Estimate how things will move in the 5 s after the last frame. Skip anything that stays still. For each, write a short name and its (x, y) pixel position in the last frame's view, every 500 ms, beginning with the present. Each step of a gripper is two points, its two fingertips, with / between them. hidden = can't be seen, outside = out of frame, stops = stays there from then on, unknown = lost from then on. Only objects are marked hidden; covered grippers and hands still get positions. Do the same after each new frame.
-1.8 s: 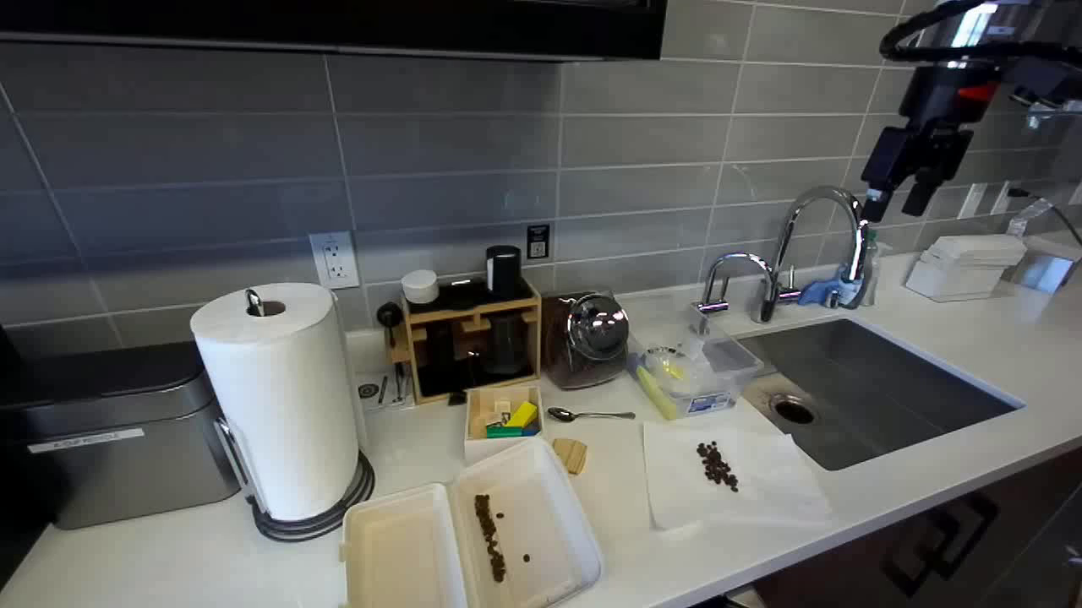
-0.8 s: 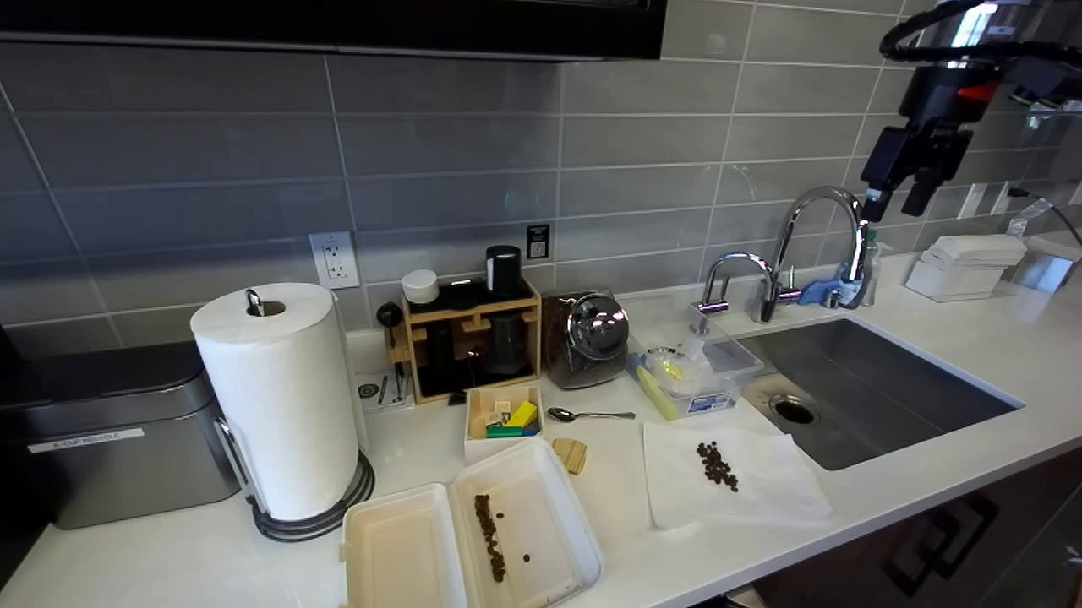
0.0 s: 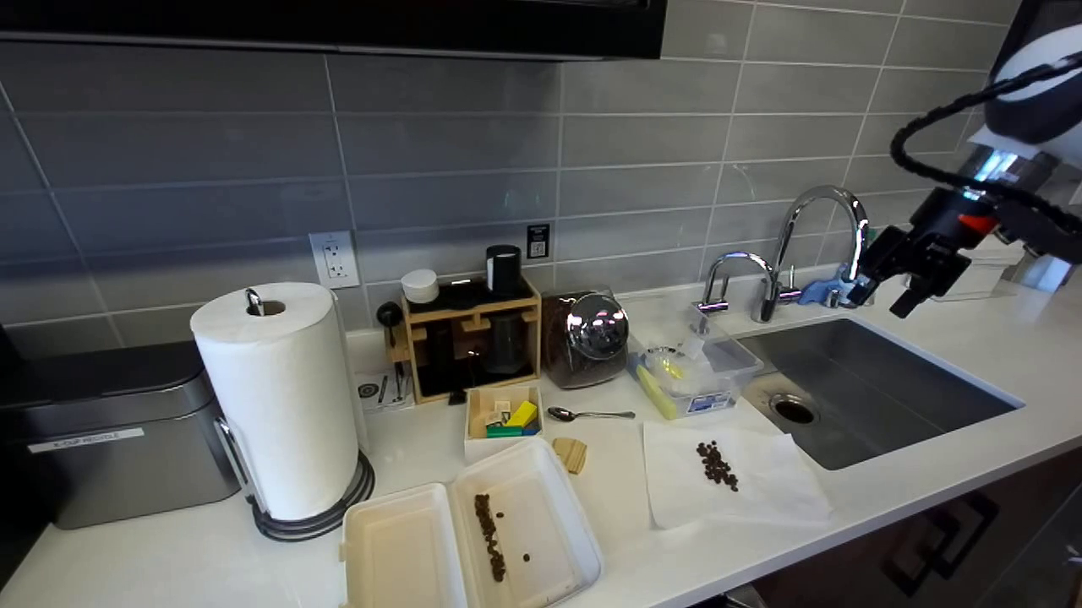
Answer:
gripper: (896, 314)/(857, 304) (884, 394)/(840, 382) (883, 394)/(839, 381) (879, 415)/(836, 399) (865, 453)/(825, 435) (839, 480)/(802, 464) (824, 481)/(789, 467) (820, 482)/(785, 468) (808, 486)/(774, 474) (796, 489)/(764, 477) (782, 482)/(750, 469)

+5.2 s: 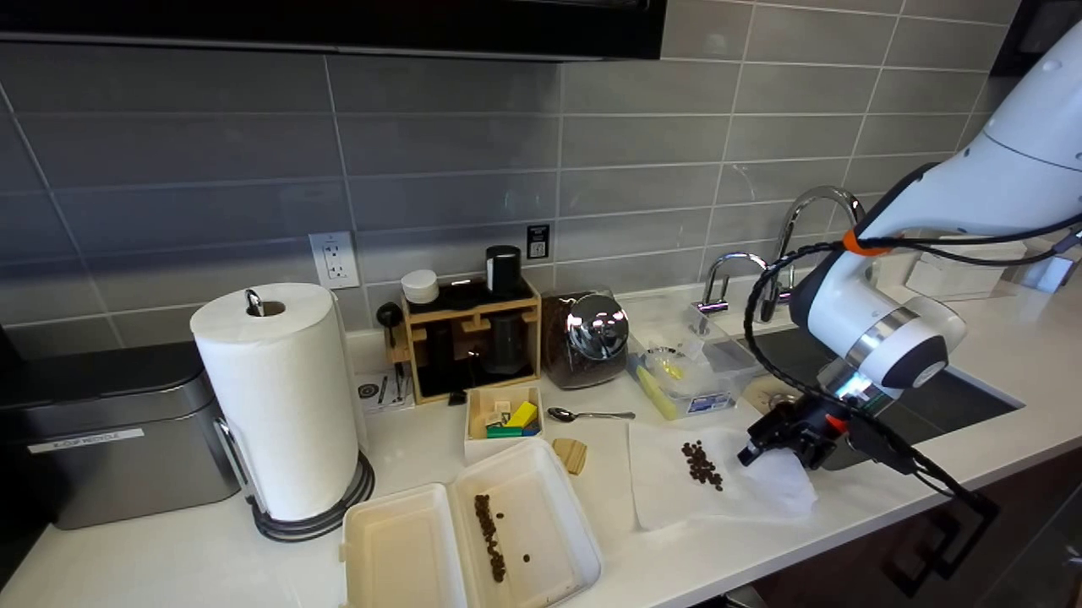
white paper towel sheet: (717, 475) (703, 475) (692, 476) (682, 478) (671, 480) (658, 480) (646, 479) (644, 475) (642, 476) (637, 476) (633, 476)
pile of coffee beans: (702, 466) (687, 466) (676, 467) (665, 467) (654, 468) (643, 469) (632, 469) stops
gripper: (776, 478)/(744, 465) (764, 476)/(731, 467) (757, 469)/(721, 468) (739, 458)/(704, 457) (730, 466)/(693, 470) (713, 470)/(674, 476) (700, 454)/(660, 459) (692, 447)/(652, 450) (678, 468)/(639, 471) (659, 471)/(620, 476) (666, 463)/(627, 472)

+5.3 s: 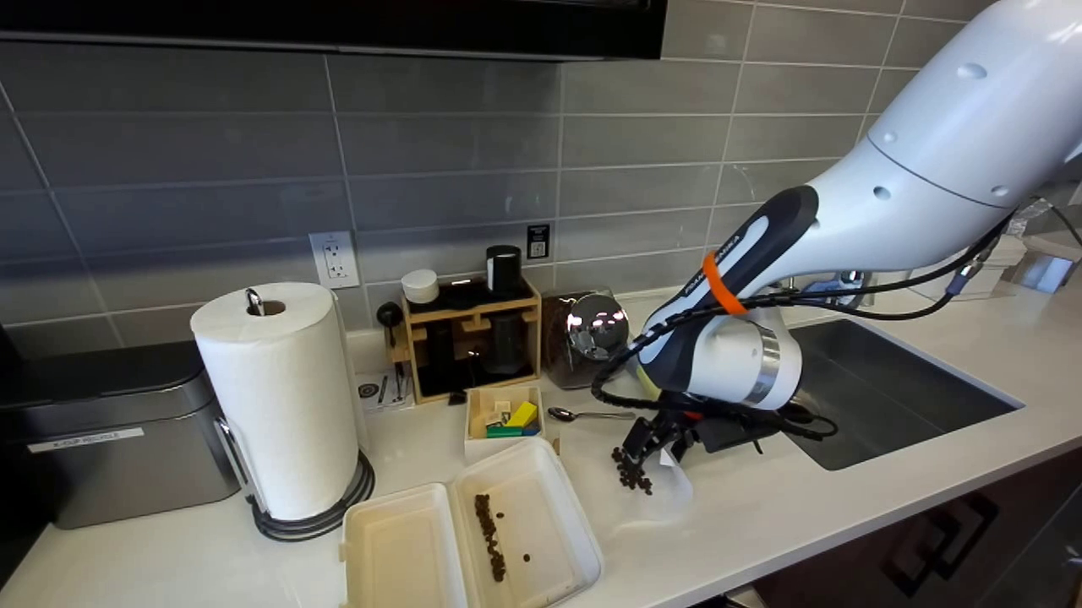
white paper towel sheet: (631, 476) (629, 477) (627, 478) (623, 480) (615, 485) (606, 490) stops
pile of coffee beans: (632, 469) (630, 470) (629, 471) (625, 474) (618, 481) (611, 489) stops
gripper: (672, 460)/(634, 472) (680, 466)/(641, 478) (674, 473)/(634, 481) (673, 477)/(633, 480) (656, 483)/(616, 481) (631, 495)/(591, 491) (628, 495)/(587, 496) (623, 495)/(582, 502) (622, 495)/(582, 502) (622, 495)/(582, 501) (620, 478)/(578, 484)

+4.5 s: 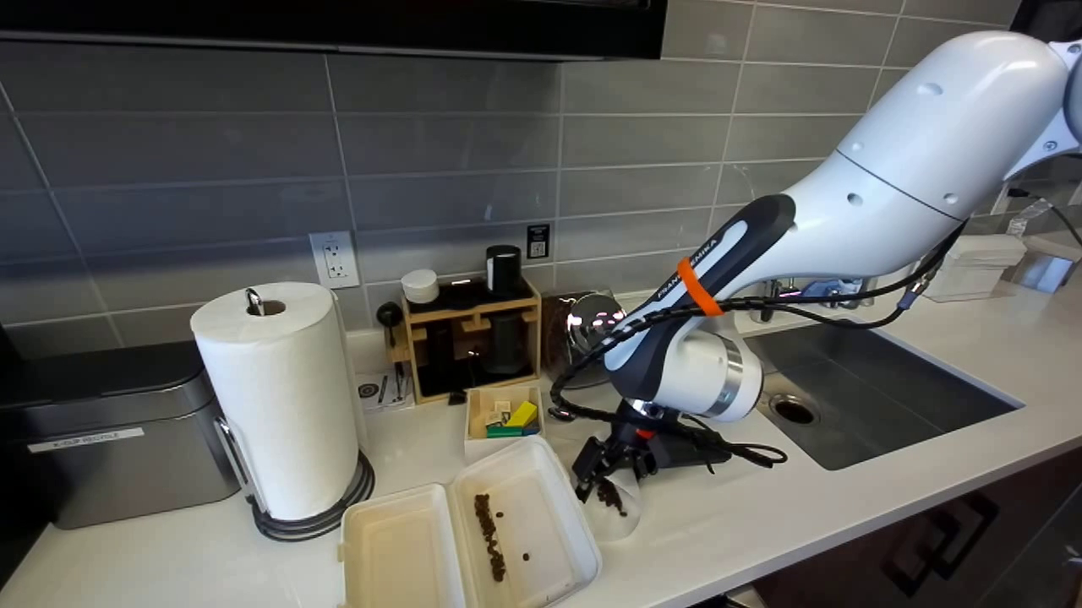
white paper towel sheet: (604, 493) (600, 492) (595, 496) (589, 501) (585, 506) (583, 511) (580, 513) (578, 513) (575, 512) stops
white clamshell takeout container: (473, 542) (473, 542) (461, 546) (447, 550) (438, 555) (431, 560) (425, 564) (421, 566) (419, 572) (416, 579) (414, 584)
gripper: (622, 494)/(582, 501) (619, 477)/(577, 483) (610, 477)/(563, 484) (595, 479)/(546, 488) (595, 467)/(546, 477) (587, 472)/(536, 483) (581, 474)/(529, 485) (579, 474)/(528, 487) (578, 472)/(527, 486) (572, 476)/(521, 490) (567, 480)/(514, 495)

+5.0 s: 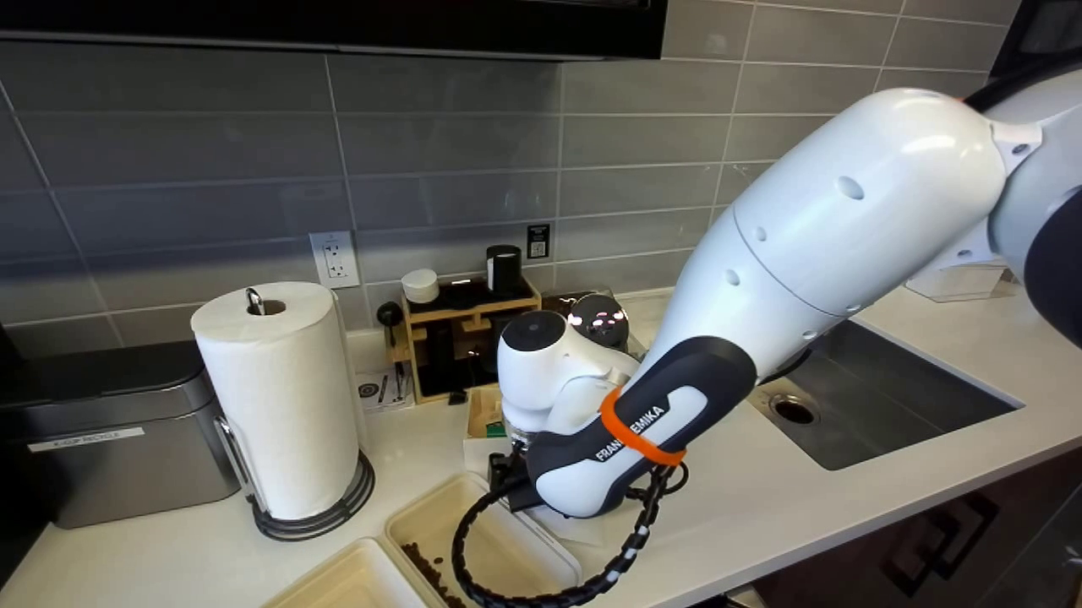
white paper towel sheet: (568, 510) (570, 510) (572, 510) (576, 509) (579, 508) (583, 509) (585, 511) (587, 513) (589, 516) (597, 520) (599, 524)
white clamshell takeout container: (414, 584) (418, 574) (421, 565) (425, 559) (426, 554) (423, 554) (421, 554) (415, 556) (409, 558) stops
gripper: (567, 480)/(514, 495) (559, 481)/(517, 492) (550, 479)/(527, 484) (561, 472)/(532, 479) (568, 468)/(541, 474) (579, 471)/(559, 476) (578, 481)/(548, 492) (573, 480)/(539, 495) (577, 486)/(543, 504) (586, 491)/(553, 514) (581, 493)/(548, 518)

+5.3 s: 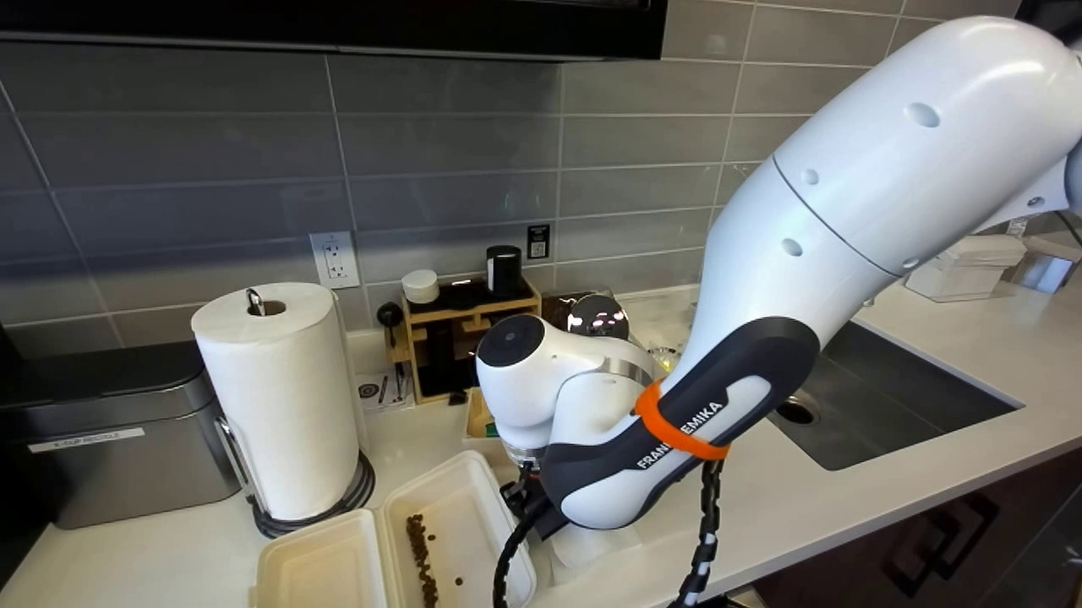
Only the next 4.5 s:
gripper: (576, 489)/(542, 513) (574, 494)/(538, 515) (575, 496)/(537, 518) (588, 476)/(549, 500) (602, 467)/(564, 494) (604, 466)/(565, 495) (603, 466)/(564, 497) (604, 471)/(563, 502) (609, 472)/(563, 501) (623, 464)/(578, 491)

